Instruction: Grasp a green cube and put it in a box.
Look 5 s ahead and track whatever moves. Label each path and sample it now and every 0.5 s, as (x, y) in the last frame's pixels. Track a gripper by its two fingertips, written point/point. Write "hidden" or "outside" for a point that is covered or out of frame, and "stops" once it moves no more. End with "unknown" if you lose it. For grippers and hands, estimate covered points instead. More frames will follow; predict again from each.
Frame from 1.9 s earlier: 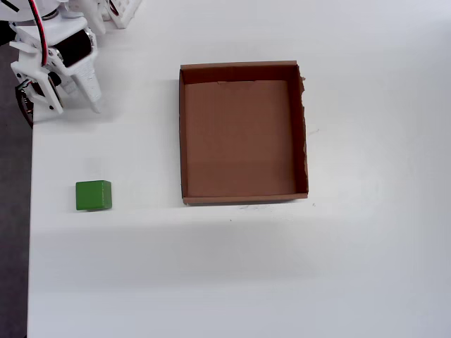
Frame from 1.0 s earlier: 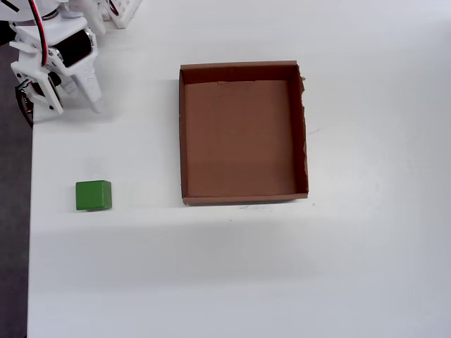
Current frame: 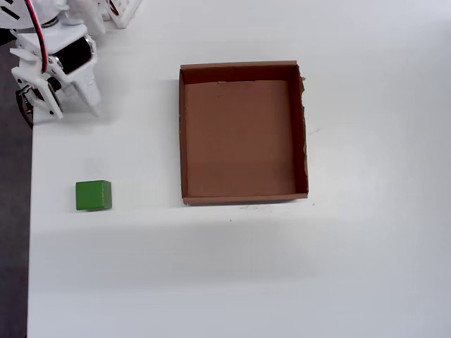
gripper: (80, 100)/(85, 103) (69, 105)/(75, 108) (80, 130)/(90, 133) (85, 143)/(96, 145) (85, 172)/(96, 174) (78, 181)/(89, 181) (77, 196)/(88, 197) (79, 195)/(89, 196) (80, 191)/(85, 191) (80, 188)/(81, 188) (83, 188)/(83, 188)

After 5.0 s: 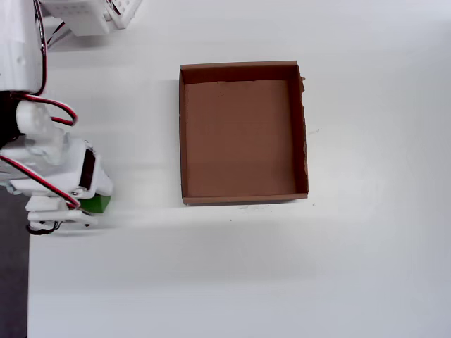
green cube: (94, 198) (153, 167) hidden hidden hidden hidden hidden (240, 114) stops
gripper: (83, 188)/(83, 188) (122, 161)/(122, 161) (195, 131)/(195, 131) (221, 124)/(221, 124) (219, 125)/(220, 125) (187, 148)/(194, 148) (82, 90)/(87, 94) (82, 83)/(87, 87) stops

